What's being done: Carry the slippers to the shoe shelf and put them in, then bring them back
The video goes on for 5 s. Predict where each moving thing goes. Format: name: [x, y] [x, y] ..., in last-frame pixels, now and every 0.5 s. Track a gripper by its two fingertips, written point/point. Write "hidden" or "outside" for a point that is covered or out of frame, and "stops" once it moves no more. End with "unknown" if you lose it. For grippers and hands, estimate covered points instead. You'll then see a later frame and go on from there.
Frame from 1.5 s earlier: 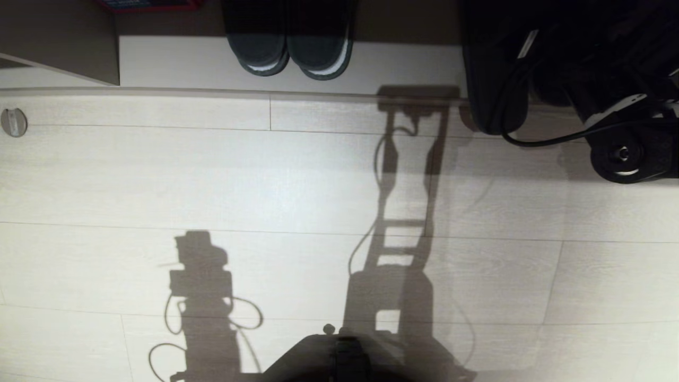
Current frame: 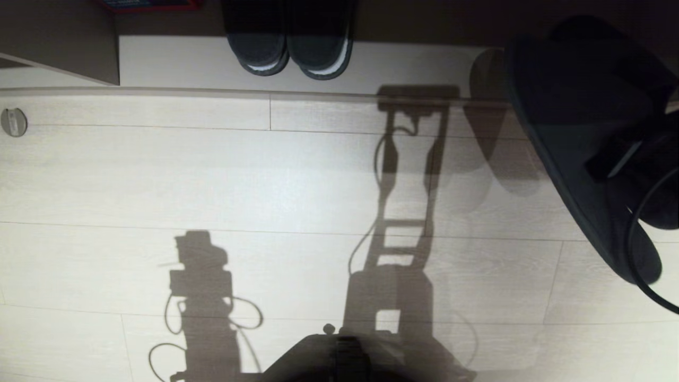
dark slipper: [584, 153] [653, 217] [669, 259] [661, 353] [640, 369] [636, 370] [639, 370] stops
dark slipper: [630, 116] [668, 142] [675, 184] [673, 302] [666, 331] [665, 337] stops
robot's right gripper: [580, 98]/[582, 97] [664, 195]/[667, 194] outside outside outside stops

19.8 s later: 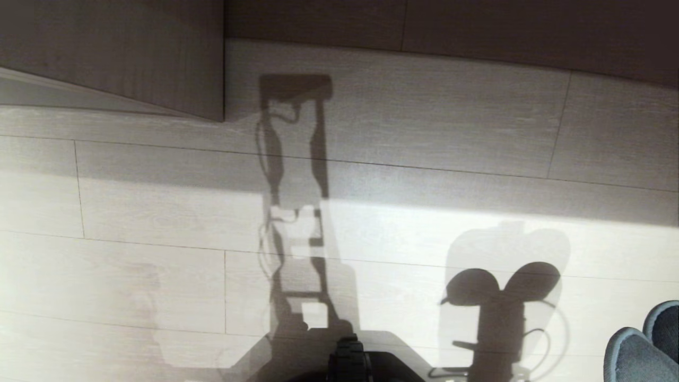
dark slipper: [643, 368] [651, 289] [648, 214] [576, 165] [527, 153] [513, 161] [511, 164] [503, 161] [493, 162] [488, 169] [489, 175]
dark slipper: [667, 338] [671, 248] [668, 166] [618, 139] [577, 136] [561, 147] [559, 149] [562, 148] [567, 145] stops
robot's right gripper: outside outside [675, 187]/[678, 186] [592, 90]/[594, 90] [545, 124]/[547, 124] [531, 137]/[533, 137] [527, 141]/[529, 141] [520, 143]/[535, 143] [509, 144]/[546, 142] [506, 150]/[555, 147] [502, 162]/[556, 158]

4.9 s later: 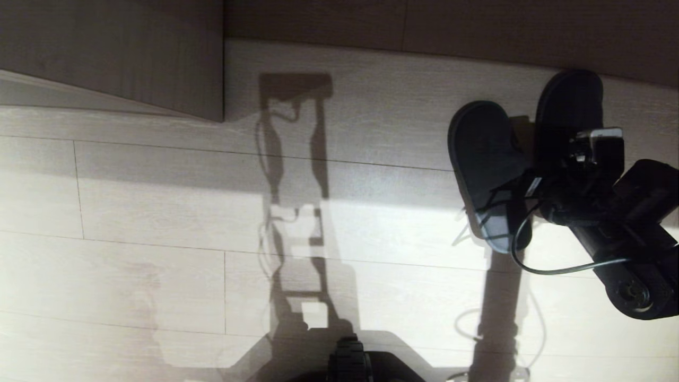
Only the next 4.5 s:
dark slipper: [490, 175] [487, 174] [487, 174] [487, 174] [487, 174] [487, 174] [489, 170] [494, 161] [499, 152] [502, 146]
robot's right gripper: [506, 154]/[559, 150] [497, 177]/[550, 171] [502, 186]/[557, 178] [502, 206]/[560, 192] [504, 214]/[529, 204] [497, 221]/[499, 220] [484, 185]/[486, 185] [500, 158]/[502, 158] [508, 147]/[509, 147] [518, 137]/[519, 137]

